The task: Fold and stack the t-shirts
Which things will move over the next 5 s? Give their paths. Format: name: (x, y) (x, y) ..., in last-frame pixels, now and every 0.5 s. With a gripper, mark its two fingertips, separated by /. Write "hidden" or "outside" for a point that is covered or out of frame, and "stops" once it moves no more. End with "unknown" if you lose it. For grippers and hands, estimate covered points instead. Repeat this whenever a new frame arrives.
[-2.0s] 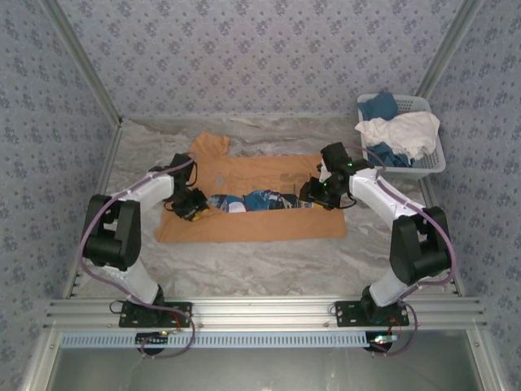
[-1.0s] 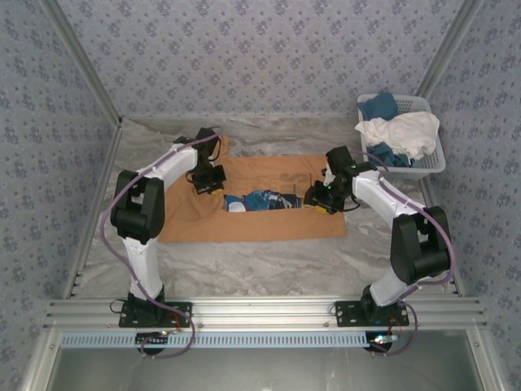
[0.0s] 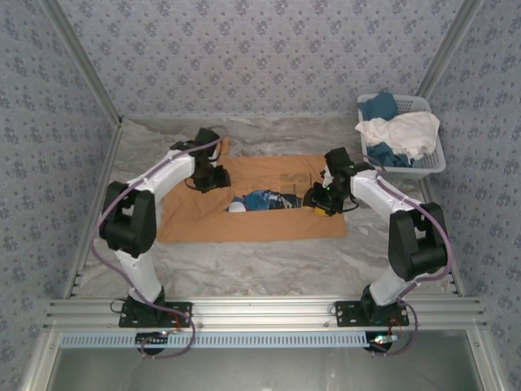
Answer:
orange t-shirt: (252, 197) (252, 197) (252, 197) (252, 197) (252, 197) (252, 197) (254, 195) (254, 195) (253, 206) (251, 227) (250, 231)
robot's left gripper: (214, 189)/(225, 186) (198, 186)/(206, 181) (199, 186)/(203, 184) (199, 174)/(199, 174) (181, 185)/(192, 180) (185, 220)/(188, 218) (176, 225)/(180, 222) (193, 209)/(197, 206) (196, 231)/(200, 228) (192, 254)/(196, 252) (189, 170)/(199, 163)
robot's right gripper: (306, 207)/(316, 211) (304, 208)/(314, 212) (304, 208)/(314, 212) (304, 208)/(314, 212) (318, 205)/(325, 209) (330, 210)/(333, 211) (335, 205)/(339, 207) (316, 207)/(323, 209) (316, 230)/(323, 232) (318, 262)/(326, 264) (320, 189)/(330, 194)

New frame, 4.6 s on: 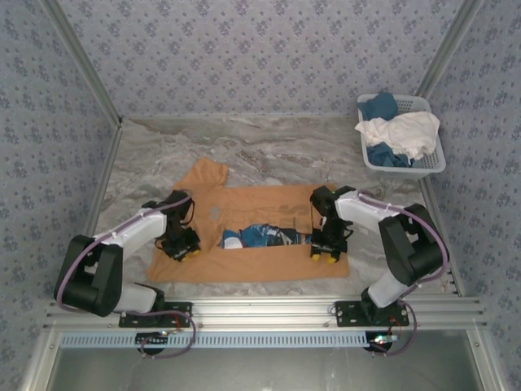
orange t-shirt: (250, 231) (250, 231) (250, 231) (250, 231) (250, 231) (250, 233) (249, 239) (249, 245) (249, 248) stops
robot's left gripper: (189, 256)/(194, 253) (187, 156)/(198, 150) (191, 157)/(202, 152) (201, 163)/(201, 163) (201, 160)/(201, 160) (196, 170)/(196, 170) (181, 198)/(181, 198) (169, 231)/(169, 231) (168, 252)/(168, 252) (166, 255)/(166, 255) (165, 267)/(169, 264)
robot's right gripper: (317, 259)/(326, 261) (322, 179)/(332, 184) (324, 176)/(334, 180) (328, 175)/(338, 180) (329, 182)/(333, 184) (330, 181)/(330, 181) (336, 193)/(337, 194) (339, 208)/(340, 208) (340, 228)/(341, 228) (342, 235)/(343, 235) (342, 236)/(348, 237)

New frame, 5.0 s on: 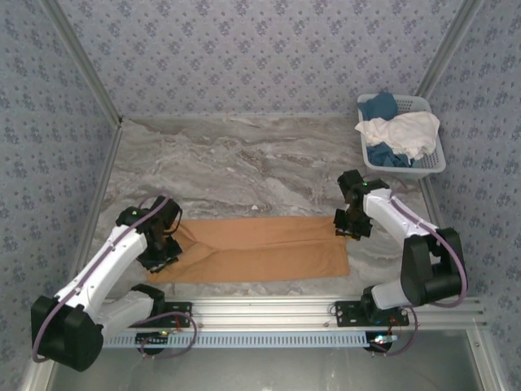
orange t-shirt: (249, 249) (249, 249) (249, 249) (250, 247) (251, 243) (253, 230) (254, 217) (256, 207) stops
robot's left gripper: (164, 267)/(169, 264) (160, 235)/(168, 229) (161, 226)/(165, 223) (155, 226)/(157, 225) (175, 214)/(178, 212) (194, 215)/(196, 213) (195, 188)/(206, 182) (209, 202)/(218, 198) (216, 209)/(220, 207) (229, 223)/(231, 222) (211, 205)/(221, 200)
robot's right gripper: (342, 236)/(348, 237) (336, 225)/(342, 227) (332, 223)/(339, 226) (337, 220)/(342, 222) (321, 215)/(327, 217) (314, 214)/(320, 217) (304, 179)/(315, 182) (296, 180)/(307, 183) (296, 181)/(307, 185) stops

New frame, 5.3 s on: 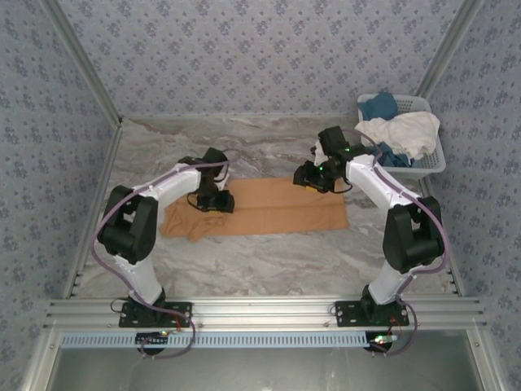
robot's left gripper: (217, 212)/(228, 212) (217, 214)/(226, 220) (217, 221)/(217, 221) (225, 229)/(225, 229) (228, 229)/(233, 227) (180, 210)/(183, 206) (177, 217)/(180, 213) (180, 218)/(183, 216) (179, 214)/(179, 214) (177, 200)/(177, 200) (176, 191)/(176, 191)
robot's right gripper: (296, 184)/(307, 188) (296, 183)/(307, 188) (295, 184)/(306, 188) (296, 187)/(306, 191) (296, 189)/(307, 194) (284, 186)/(294, 190) (282, 187)/(292, 191) stops

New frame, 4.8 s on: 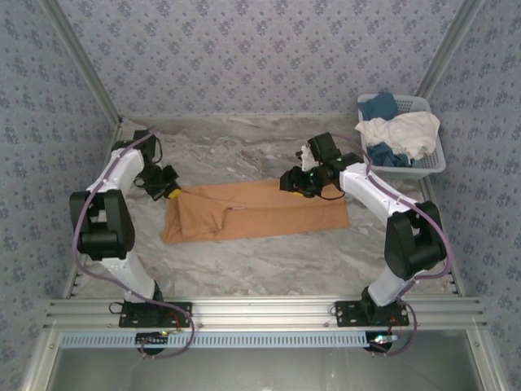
orange t-shirt: (256, 209) (256, 209) (256, 209) (266, 204) (275, 198) (277, 193) (276, 191) (276, 191) (270, 191) (267, 191) (265, 191)
robot's left gripper: (177, 194)/(177, 194) (174, 198)/(177, 196) (172, 216)/(181, 210) (193, 235)/(199, 229) (206, 176)/(211, 171) (243, 138)/(247, 132) (228, 139)/(236, 131) (257, 225)/(265, 219) (252, 224)/(259, 219) (233, 238)/(244, 232) (232, 262)/(241, 257)
robot's right gripper: (280, 188)/(290, 192) (280, 188)/(290, 192) (314, 187)/(322, 191) (324, 196)/(332, 198) (325, 225)/(333, 228) (286, 241)/(295, 246) (295, 210)/(304, 219) (307, 216)/(316, 222) (305, 217)/(314, 223) (301, 234)/(310, 240) (297, 247)/(307, 253)

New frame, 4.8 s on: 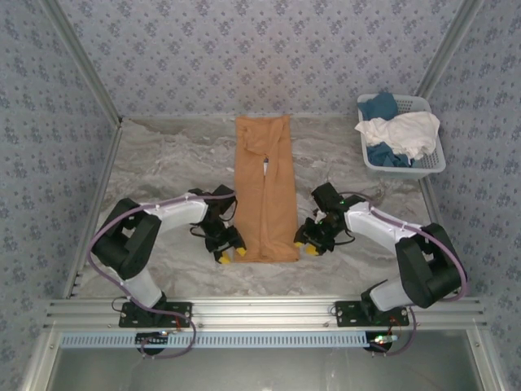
orange t-shirt: (265, 191) (265, 191) (265, 191) (265, 191) (265, 185) (265, 175) (264, 165) (264, 161) (264, 161) (266, 158) (267, 147)
robot's left gripper: (230, 261)/(241, 255) (237, 257)/(241, 255) (239, 254)/(241, 253) (240, 253)/(240, 253) (241, 249)/(241, 249) (244, 199)/(244, 199) (241, 159)/(242, 157) (228, 178)/(233, 173) (231, 210)/(239, 201) (235, 205)/(240, 199) (240, 169)/(240, 169)
robot's right gripper: (297, 245)/(306, 251) (296, 247)/(305, 253) (292, 252)/(300, 257) (293, 256)/(294, 257) (290, 245)/(290, 245) (285, 199)/(285, 200) (286, 159)/(287, 160) (289, 156)/(300, 166) (286, 198)/(297, 208) (286, 197)/(291, 203) (288, 164)/(288, 164)

